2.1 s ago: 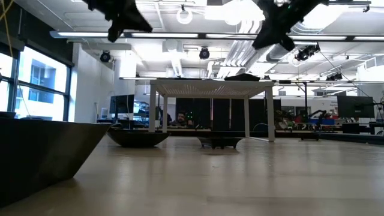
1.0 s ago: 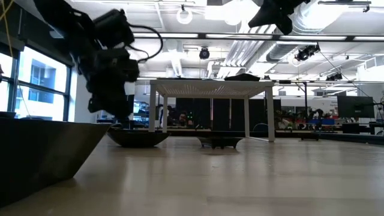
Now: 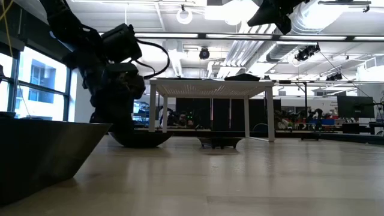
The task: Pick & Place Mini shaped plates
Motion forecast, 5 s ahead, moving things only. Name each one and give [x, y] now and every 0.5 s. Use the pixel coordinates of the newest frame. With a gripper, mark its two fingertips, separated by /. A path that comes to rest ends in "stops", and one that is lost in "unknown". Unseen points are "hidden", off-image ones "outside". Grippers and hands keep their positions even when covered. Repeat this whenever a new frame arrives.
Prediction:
black round shallow bowl: [141, 139] [141, 116] [157, 47] [191, 52] [205, 75] [206, 78] hidden hidden hidden hidden hidden
robot's left gripper: [129, 136]/[132, 132] [135, 118]/[135, 118] [155, 42]/[155, 42] [184, 50]/[184, 50] [194, 75]/[194, 75] [194, 78]/[195, 78] [188, 63]/[191, 61] [175, 32]/[175, 32] [141, 32]/[141, 32] [137, 35]/[137, 35] [136, 40]/[136, 40]
robot's right gripper: [248, 25]/[248, 25] [248, 25]/[248, 25] [247, 24]/[247, 24] [246, 23]/[246, 23] [246, 23]/[246, 23] [246, 23]/[246, 23] [247, 24]/[247, 24] [241, 37]/[241, 37] [221, 74]/[221, 74] [221, 111]/[221, 111] [236, 130]/[243, 135]

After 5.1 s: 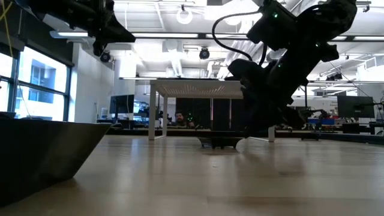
small dark footed plate: [220, 142] [219, 142] [218, 142] [210, 118] [190, 57] [182, 62] [176, 67] [176, 74] hidden hidden hidden
robot's left gripper: [136, 40]/[136, 40] [134, 43]/[134, 43] [134, 44]/[134, 44] [134, 44]/[134, 44] [134, 45]/[134, 45] [134, 45]/[134, 45] [134, 45]/[134, 45] [134, 45]/[134, 45] [134, 45]/[134, 45] [131, 50]/[131, 50] [126, 67]/[126, 67]
robot's right gripper: [237, 133]/[243, 137] [229, 135]/[234, 139] [230, 140]/[231, 141] [227, 136]/[227, 136] [199, 55]/[199, 55] [187, 47]/[187, 47] [185, 67]/[185, 67] [184, 71]/[185, 71] [182, 69]/[185, 72] [193, 36]/[194, 36] [260, 32]/[260, 32]

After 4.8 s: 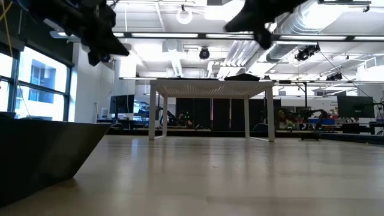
black round shallow bowl: hidden hidden hidden hidden hidden hidden [99, 33] [174, 34] [191, 60] [203, 78] [202, 80]
robot's left gripper: [129, 54]/[129, 54] [122, 69]/[122, 69] [54, 78]/[44, 68] outside outside outside [121, 31]/[121, 31] [173, 35]/[173, 35] [194, 69]/[194, 69] [195, 78]/[195, 78] [194, 79]/[197, 76]
robot's right gripper: [227, 29]/[227, 29] [288, 35]/[288, 35] [296, 32]/[296, 32] [296, 32]/[296, 32] [296, 32]/[296, 32] [296, 32]/[296, 32] [296, 32]/[296, 32] [286, 38]/[286, 39] [283, 42]/[283, 42] stops

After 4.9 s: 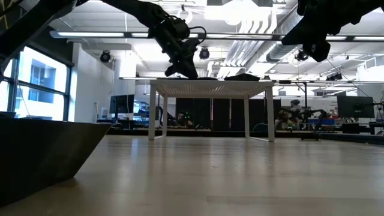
black hexagonal bowl: [21, 156] [21, 156] [21, 156] [21, 156] [21, 156] [21, 156] [18, 156] [41, 137] [124, 130] [220, 127] [223, 136]
robot's left gripper: [194, 79]/[196, 76] [191, 57]/[191, 56] [210, 42]/[210, 42] [170, 54]/[170, 54] [82, 63]/[81, 62] [62, 89]/[46, 73] [39, 131]/[15, 119] [40, 120]/[40, 120] [177, 92]/[177, 92] [199, 122]/[199, 122] [199, 126]/[203, 123]
robot's right gripper: [283, 42]/[283, 43] [283, 42]/[283, 42] [281, 40]/[281, 40] [279, 39]/[279, 39] [272, 57]/[272, 57] [267, 57]/[267, 57] [267, 57]/[267, 57] [267, 56]/[267, 56] [270, 37]/[270, 37] [275, 33]/[275, 34] [277, 40]/[277, 40]

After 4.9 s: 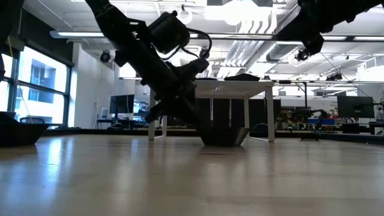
black hexagonal bowl: [223, 136] [223, 136] [223, 136] [224, 135] [224, 107] [222, 61] [231, 62] [239, 73] [239, 79] stops
robot's left gripper: [199, 125]/[202, 123] [195, 49]/[195, 49] [148, 55]/[148, 55] [143, 62]/[143, 62] [143, 62]/[143, 62] [144, 63]/[144, 63] [144, 64]/[144, 64] stops
robot's right gripper: [277, 38]/[277, 38] [277, 60]/[277, 60] [253, 97]/[256, 102] [239, 123]/[243, 126] [237, 132]/[238, 132] [231, 77]/[232, 78] [247, 50]/[248, 50] [248, 71]/[249, 71] [249, 61]/[252, 65] [268, 39]/[269, 40] [270, 28]/[270, 29]

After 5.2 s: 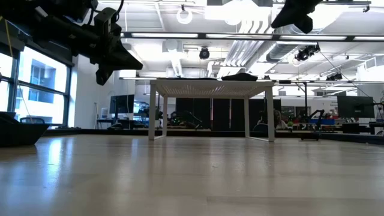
small dark footed plate: hidden hidden hidden hidden hidden hidden hidden hidden hidden [243, 96] [188, 131]
robot's left gripper: [142, 66]/[142, 66] [142, 67]/[142, 67] [142, 70]/[142, 70] [141, 71]/[141, 71] [140, 73]/[140, 73] [138, 77]/[138, 77] stops
robot's right gripper: [271, 27]/[271, 27] [318, 44]/[317, 45] outside outside outside outside outside outside outside [253, 101]/[253, 101] [196, 131]/[197, 132]

